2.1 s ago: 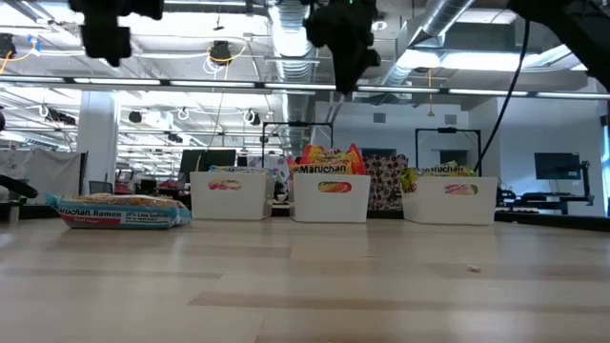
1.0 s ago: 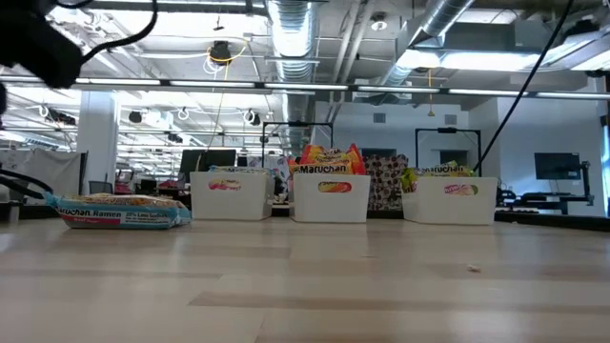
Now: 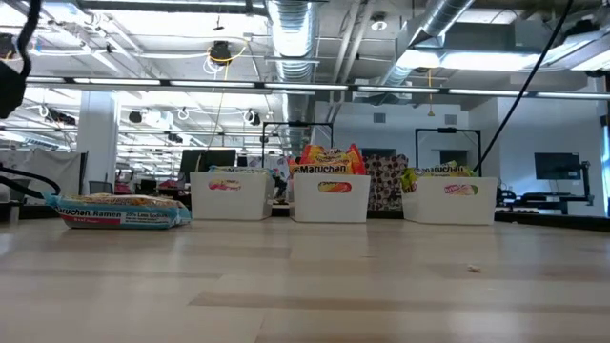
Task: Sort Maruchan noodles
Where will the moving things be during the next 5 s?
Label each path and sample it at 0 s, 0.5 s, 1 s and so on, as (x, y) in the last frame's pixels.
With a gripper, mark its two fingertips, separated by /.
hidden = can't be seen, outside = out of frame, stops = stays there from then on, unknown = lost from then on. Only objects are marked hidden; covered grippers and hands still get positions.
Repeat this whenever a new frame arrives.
pink and green lime chili shrimp ramen packet: hidden hidden hidden hidden (114, 225) (151, 221) (172, 217) (165, 217) (168, 218) (170, 220) (175, 222)
robot's left gripper: outside outside outside outside (46, 222)/(46, 222) (182, 181)/(182, 181) (173, 181)/(173, 181) (168, 182)/(168, 182) (173, 187)/(173, 187) (173, 187)/(173, 187) (174, 186)/(177, 168)
robot's right gripper: outside outside outside outside outside outside outside outside/(426, 7) (407, 58)/(420, 82) (331, 95)/(346, 125) (274, 112)/(296, 150)

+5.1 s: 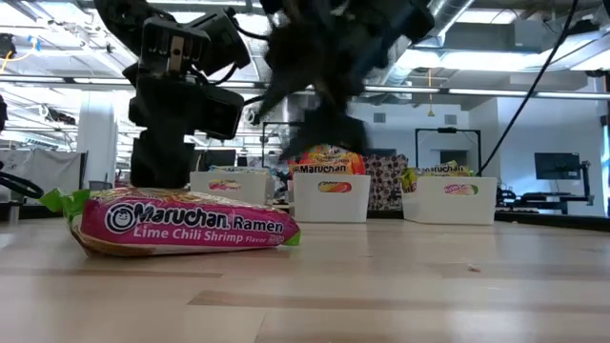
pink and green lime chili shrimp ramen packet: (176, 222) (176, 222) (188, 222) (201, 222) (202, 222) (185, 224) (224, 223) (341, 193) (417, 129) (438, 121) (447, 148)
robot's left gripper: (171, 178)/(175, 158) (30, 171)/(29, 145) (56, 198)/(52, 177) (63, 241)/(63, 225) (112, 237)/(115, 222) (114, 238)/(117, 222) (130, 217)/(133, 200) (183, 148)/(186, 128) (252, 104)/(255, 88) (289, 79)/(289, 65) (289, 83)/(290, 72)
robot's right gripper: (258, 121)/(282, 159) (247, 161)/(275, 194) (249, 163)/(275, 195) (260, 172)/(291, 204) (271, 199)/(309, 228) (263, 222)/(296, 248) (281, 220)/(283, 222) (361, 160)/(362, 160) (427, 106)/(427, 107) (448, 101)/(448, 101) (453, 127)/(454, 127)

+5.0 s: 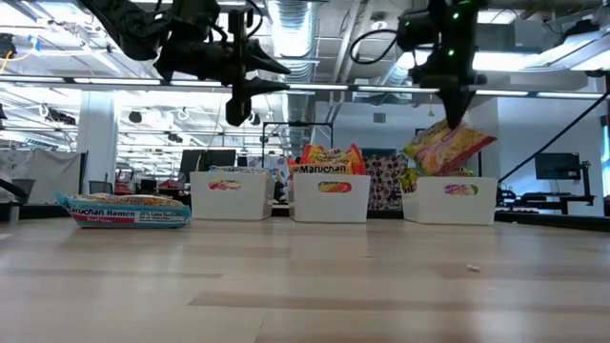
pink and green lime chili shrimp ramen packet: (447, 148) (443, 171) (444, 183) (447, 188) stops
robot's left gripper: (289, 83)/(290, 72) (285, 89)/(287, 78) (285, 90)/(287, 79) (280, 84)/(281, 73) (286, 33)/(286, 24) (290, 36)/(290, 24) (253, 70)/(257, 53) (176, 124)/(183, 108) (145, 168)/(151, 157) (132, 192)/(139, 182) (121, 211)/(129, 201)
robot's right gripper: (453, 127)/(454, 127) (447, 151)/(448, 151) (459, 157)/(465, 153) (469, 150)/(476, 146) (442, 111)/(452, 111) (444, 103)/(454, 103) stops

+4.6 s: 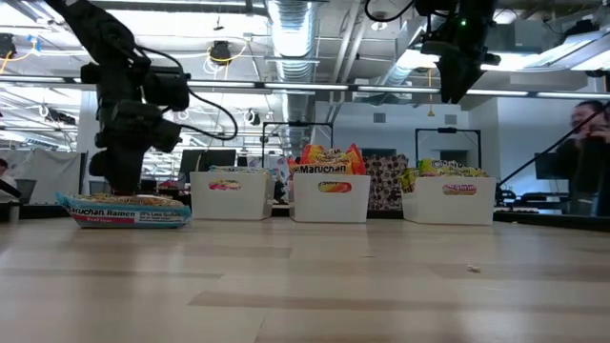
blue beef ramen packet: (126, 212) (130, 212) (154, 209) (189, 189) (213, 207) (217, 212) (217, 212) (217, 212) (232, 212) (240, 212) (239, 205)
robot's left gripper: (130, 196)/(137, 186) (118, 212)/(126, 203) (133, 203)/(133, 203) (190, 159)/(190, 159) (211, 144)/(211, 144) (204, 144)/(205, 144) (181, 171)/(192, 161) (173, 193)/(185, 184) (189, 212)/(201, 203) (211, 218)/(215, 215) (223, 182)/(223, 182)

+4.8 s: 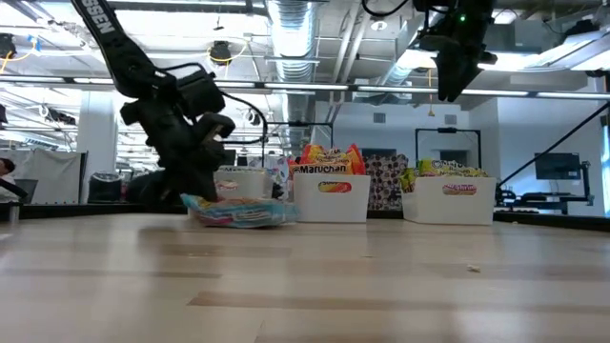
blue beef ramen packet: (240, 212) (236, 195) (233, 178) (229, 162) stops
robot's left gripper: (215, 207)/(215, 207) (230, 144)/(230, 144) (223, 133)/(223, 133) (215, 158)/(215, 158) (214, 158)/(214, 158) (213, 152)/(213, 152) (228, 97)/(228, 97) (223, 65)/(223, 65) (209, 78)/(209, 78) (188, 122)/(188, 122) (190, 127)/(190, 127)
robot's right gripper: (440, 101)/(450, 102) (440, 101)/(450, 102) (438, 101)/(448, 102) (434, 99)/(444, 102) (373, 68)/(380, 80) (338, 71)/(344, 87) (309, 46)/(318, 70) (265, 66)/(277, 94) (239, 110)/(254, 135) (245, 138)/(257, 160) (254, 143)/(264, 164)

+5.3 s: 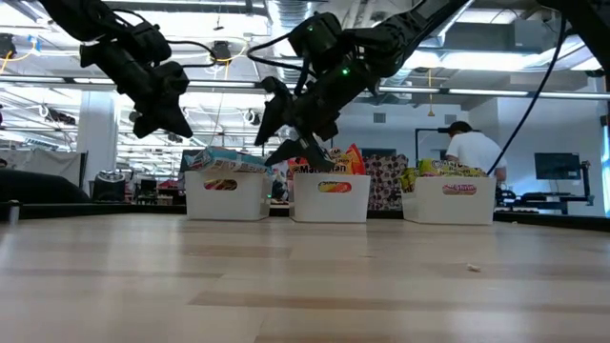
blue beef ramen packet: (229, 162) (225, 163) (223, 161) (221, 161) (215, 155) (216, 147) (220, 152) (225, 159) (225, 163) (222, 164) (219, 165)
robot's left gripper: (191, 134)/(191, 134) (192, 134)/(192, 134) (190, 135)/(190, 135) (190, 135)/(190, 135) (190, 135)/(190, 135) (190, 135)/(190, 135) (190, 135)/(190, 135) (190, 135)/(190, 135) (190, 135)/(190, 135) (190, 135)/(190, 135) (201, 114)/(201, 114)
robot's right gripper: (255, 144)/(266, 164) (240, 153)/(247, 175) (241, 145)/(247, 168) (245, 156)/(245, 159) (237, 138)/(238, 139) (238, 125)/(239, 125) (259, 123)/(259, 123) (250, 131)/(251, 131) (248, 149)/(249, 150) (246, 151)/(255, 158) (242, 125)/(253, 139)

